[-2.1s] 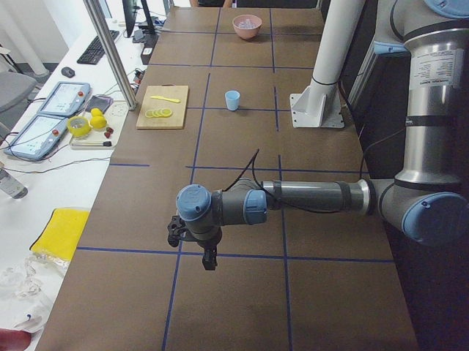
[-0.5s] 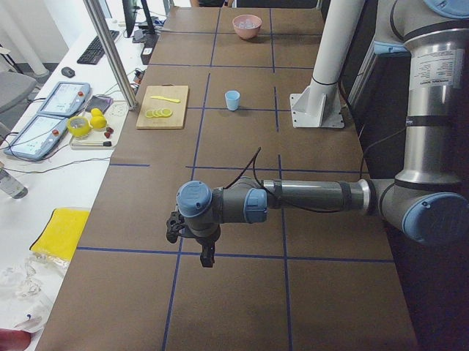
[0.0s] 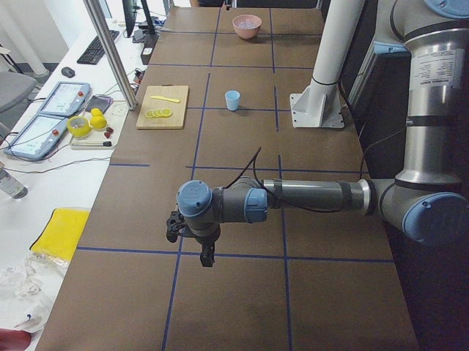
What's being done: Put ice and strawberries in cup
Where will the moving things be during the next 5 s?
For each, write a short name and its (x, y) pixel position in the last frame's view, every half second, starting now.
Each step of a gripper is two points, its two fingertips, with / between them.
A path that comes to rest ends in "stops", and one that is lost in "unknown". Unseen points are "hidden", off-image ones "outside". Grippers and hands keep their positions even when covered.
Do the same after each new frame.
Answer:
robot's right gripper: (228, 10)/(226, 5) (236, 17)/(233, 11) (242, 21)/(238, 15) (241, 22)/(237, 16) (242, 22)/(237, 17) (243, 23)/(239, 19) (243, 24)/(239, 20) (244, 24)/(241, 20) stops

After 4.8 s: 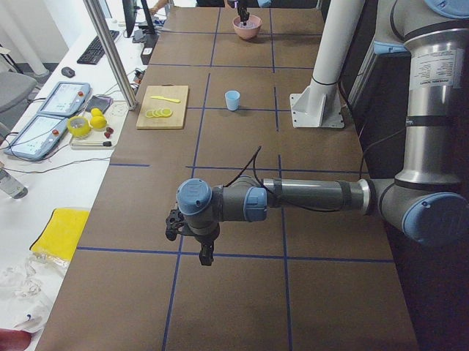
clear ice cube: (245, 24) (242, 20) (239, 15) (226, 9) (223, 21) (224, 40) (228, 59) (232, 78) (233, 88) (233, 92) hidden
robot's right gripper: (245, 25)/(242, 22) (244, 24)/(243, 23) (240, 17)/(239, 16) (226, 7)/(225, 6) (218, 19)/(217, 18) (224, 42)/(223, 40) (232, 68)/(232, 65) (233, 84)/(233, 81) (232, 91)/(231, 88) (232, 94)/(232, 91) (232, 96)/(232, 87)

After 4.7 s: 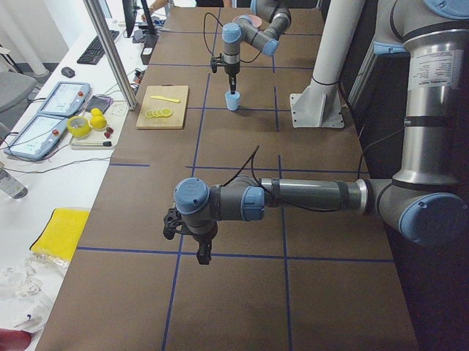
robot's left gripper: (208, 259)/(212, 232) (207, 258)/(212, 232) (207, 258)/(211, 231) (206, 256)/(210, 230) (205, 255)/(209, 228) (203, 251)/(209, 225) (203, 246)/(209, 220) (204, 241)/(209, 215) (204, 239)/(209, 213) stops
robot's right gripper: (232, 94)/(232, 91) (232, 96)/(232, 86) (233, 96)/(232, 85) (228, 84)/(228, 74) (223, 55)/(221, 45) (224, 39)/(222, 29) (231, 23)/(227, 15) (242, 18)/(238, 12) (248, 17)/(243, 11) stops

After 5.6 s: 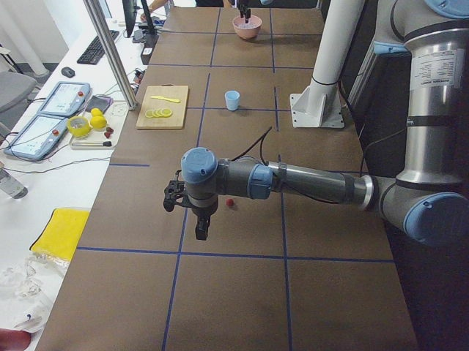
robot's right gripper: (247, 22)/(243, 17) (248, 25)/(243, 20) (249, 27)/(244, 22) (249, 27)/(244, 22) (250, 28)/(245, 23) (250, 28)/(246, 23) (250, 28)/(246, 24) (250, 28)/(246, 24) (249, 28)/(247, 26) (249, 27)/(247, 25) (249, 21)/(248, 20)

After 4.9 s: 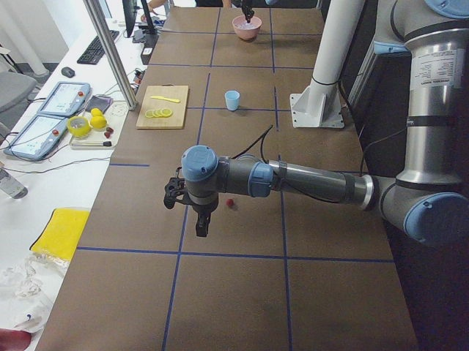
clear ice cube: (248, 23) (241, 16) (233, 9) (232, 26) (232, 49) (233, 69) (234, 82) (234, 90) hidden hidden hidden
robot's right gripper: (249, 22)/(247, 21) (248, 13)/(246, 12) (235, 9)/(234, 7) (226, 18)/(225, 17) (229, 46)/(228, 44) (233, 75)/(232, 73) (234, 89)/(234, 86) (235, 91)/(234, 89) (235, 94)/(234, 86) (234, 86)/(233, 76) (231, 51)/(229, 42)

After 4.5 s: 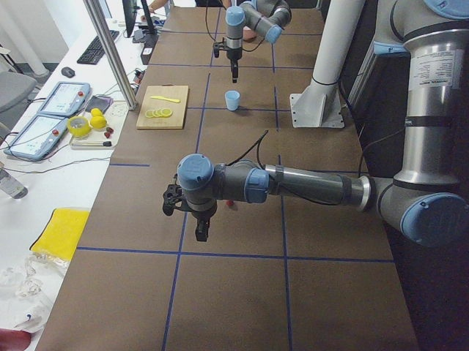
robot's right gripper: (234, 84)/(233, 74) (231, 50)/(229, 41) (231, 27)/(228, 18) (238, 11)/(233, 3) (244, 11)/(238, 4) (246, 16)/(240, 9) (247, 18)/(242, 12) (248, 22)/(244, 17) stops

